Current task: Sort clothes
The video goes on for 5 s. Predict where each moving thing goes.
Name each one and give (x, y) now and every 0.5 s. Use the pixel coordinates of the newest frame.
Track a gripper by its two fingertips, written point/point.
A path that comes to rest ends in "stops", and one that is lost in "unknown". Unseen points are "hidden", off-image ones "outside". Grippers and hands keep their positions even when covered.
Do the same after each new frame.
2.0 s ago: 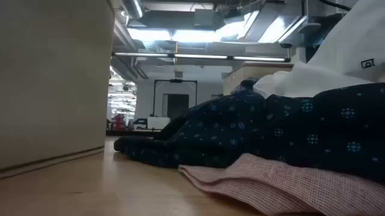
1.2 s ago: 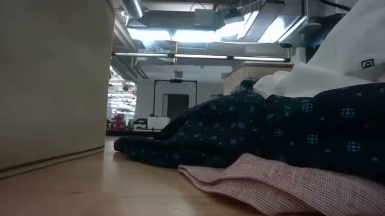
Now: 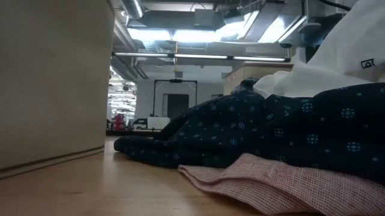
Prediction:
white cloth with printed label: (342, 56) (342, 56) (342, 56) (342, 56) (342, 56) (342, 56) (340, 56) (317, 54) (249, 49) (254, 37) hidden
black robot gripper: outside (292, 60)/(296, 62) (288, 8)/(291, 10) outside (269, 24)/(275, 26) (273, 78)/(289, 70) (275, 74)/(284, 73) (270, 53)/(274, 54) (253, 9)/(256, 11) (260, 14)/(263, 15) (263, 39)/(266, 41)

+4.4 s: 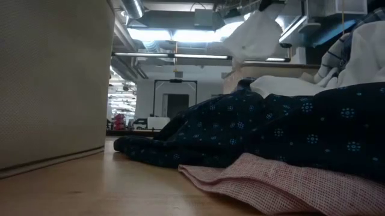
black robot gripper: (259, 9)/(262, 10) (262, 34)/(266, 35) (265, 60)/(269, 61) (266, 74)/(270, 76) (258, 47)/(261, 49) (253, 21)/(256, 22) (259, 44)/(262, 46) (267, 76)/(279, 76) (273, 82)/(280, 83) (265, 54)/(269, 55) (267, 63)/(272, 64)

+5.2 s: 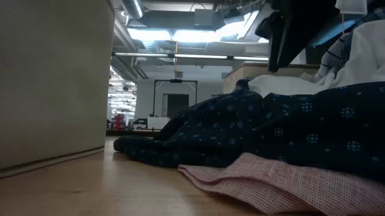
plain white cloth: (331, 73) (331, 74) (327, 69) (305, 54) (276, 51) (263, 69) hidden hidden hidden (242, 70) (243, 37)
black robot gripper: (269, 70)/(274, 72) (270, 81)/(275, 82) (268, 70)/(273, 71) (264, 44)/(269, 45) outside (257, 59)/(261, 61) (257, 60)/(260, 62) (255, 62)/(258, 64) (248, 75)/(252, 76) (233, 56)/(236, 58) outside

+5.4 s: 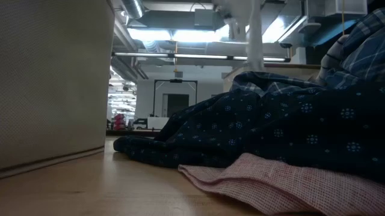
plain white cloth: (242, 17) (245, 43) (222, 78) hidden hidden hidden hidden (223, 74) (243, 71) (262, 68) (277, 65)
black robot gripper: outside (231, 13)/(235, 14) (217, 45)/(220, 47) (211, 79)/(214, 81) (216, 99)/(221, 101) (219, 97)/(225, 99) (220, 62)/(225, 64) (225, 35)/(229, 36) (241, 39)/(244, 41) (257, 44)/(260, 45) (269, 56)/(272, 57)

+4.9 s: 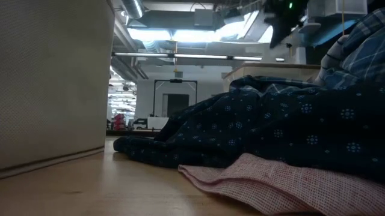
small white cloth: hidden hidden hidden hidden hidden hidden hidden hidden (205, 97) (217, 76) (239, 41)
black robot gripper: (269, 47)/(273, 49) (270, 86)/(276, 87) (282, 98)/(291, 100) (268, 88)/(277, 90) (245, 52)/(251, 59) (219, 43)/(222, 55) (215, 94)/(222, 100) (215, 117)/(221, 119) (207, 97)/(211, 98) (219, 56)/(222, 58) (248, 13)/(251, 14)

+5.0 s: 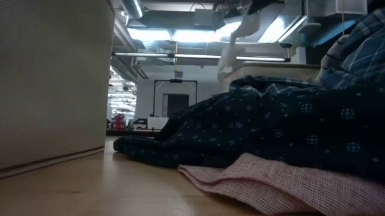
small white cloth: (239, 41) (286, 53) hidden hidden hidden hidden hidden hidden hidden hidden hidden
gray striped socks: (334, 60) (334, 60) (334, 60) (334, 60) (334, 60) (334, 60) (334, 60) (334, 60) (332, 62) (330, 63) (300, 36)
black robot gripper: (248, 13)/(251, 14) (277, 32)/(281, 34) (277, 80)/(282, 82) (267, 95)/(277, 97) (263, 66)/(271, 69) (273, 49)/(282, 52) (304, 51)/(318, 52) (322, 54)/(338, 54) (323, 57)/(334, 57) (323, 59)/(329, 61) (289, 23)/(294, 25)

